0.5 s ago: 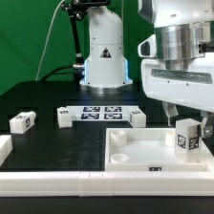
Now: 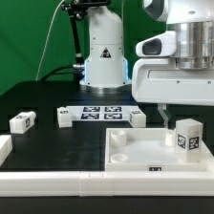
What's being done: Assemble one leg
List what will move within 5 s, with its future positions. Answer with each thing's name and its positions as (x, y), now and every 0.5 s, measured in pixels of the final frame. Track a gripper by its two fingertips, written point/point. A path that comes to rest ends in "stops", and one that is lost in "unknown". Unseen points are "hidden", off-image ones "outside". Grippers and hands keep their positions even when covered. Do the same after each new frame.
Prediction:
white table leg with tags: (189, 141) (189, 141) (189, 141) (189, 141) (188, 141) (186, 140) (182, 136) (181, 136) (180, 137) stops
white square tabletop: (156, 151) (156, 151) (156, 151) (156, 151) (156, 151) (155, 151) (150, 148) (149, 148) stops
gripper: (175, 130)/outside (175, 135)/outside (183, 134)/(206, 131) (185, 134)/(202, 132) (182, 133)/(200, 133) (177, 132)/(193, 134) (171, 123)/(179, 126) (167, 124)/(186, 129) (164, 124)/(202, 126) (163, 128)/(203, 126) (173, 128)/(191, 126)

